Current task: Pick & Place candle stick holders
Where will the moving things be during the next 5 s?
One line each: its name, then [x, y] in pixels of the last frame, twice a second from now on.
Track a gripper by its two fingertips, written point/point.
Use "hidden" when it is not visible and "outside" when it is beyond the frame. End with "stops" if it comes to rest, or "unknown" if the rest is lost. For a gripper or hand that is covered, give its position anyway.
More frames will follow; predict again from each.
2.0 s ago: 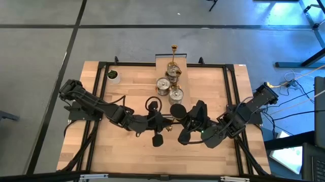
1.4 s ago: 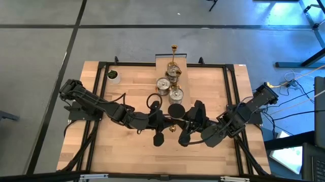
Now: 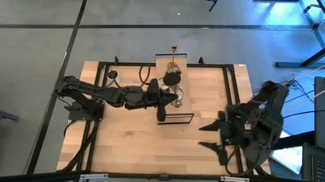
gold candlestick holder with black base: [173, 88] [176, 94] [178, 99] [178, 101] [179, 98] [178, 99] stops
robot's left gripper: [178, 97]/[178, 97] [181, 99]/[182, 100] [179, 104]/[179, 104] [179, 106]/[179, 107] [179, 103]/[180, 103] [179, 103]/[179, 103] [179, 104]/[179, 104] stops
robot's right gripper: [196, 143]/[197, 130] [228, 153]/[219, 141] [231, 159]/[219, 149] [229, 159]/[218, 149] [231, 162]/[220, 152] stops

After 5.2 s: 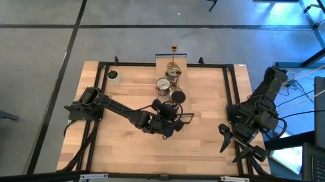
robot's left gripper: [177, 105]/[179, 107] [177, 105]/[179, 107] [175, 106]/[177, 108] [174, 107]/[177, 110] [173, 106]/[178, 111] [169, 106]/[176, 112] [154, 112]/[160, 117] [161, 121]/[166, 127] [155, 108]/[160, 115] [157, 97]/[158, 106] [157, 87]/[157, 97]
robot's right gripper: [233, 162]/[221, 153] [233, 162]/[221, 153] [232, 162]/[220, 152] [232, 160]/[220, 150] [232, 160]/[220, 151] [232, 160]/[220, 150] [231, 156]/[220, 147] [231, 143]/[220, 134] [235, 133]/[224, 123] [224, 122]/[216, 111] [218, 113]/[212, 101]

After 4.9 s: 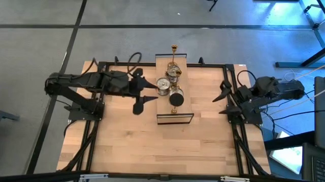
robot's left gripper: [158, 88]/[158, 98] [144, 90]/[144, 99] [136, 95]/[135, 102] [128, 93]/[127, 100] [125, 95]/[124, 102] [127, 96]/[126, 103] [129, 100]/[128, 105] stops
robot's right gripper: [219, 114]/[213, 103] [217, 109]/[212, 98] [216, 106]/[211, 95] [216, 106]/[211, 96] [215, 106]/[210, 96] [215, 107]/[210, 96] [214, 109]/[210, 99] [216, 109]/[212, 99] [211, 110]/[209, 101] [205, 108]/[203, 100] [205, 110]/[203, 102]

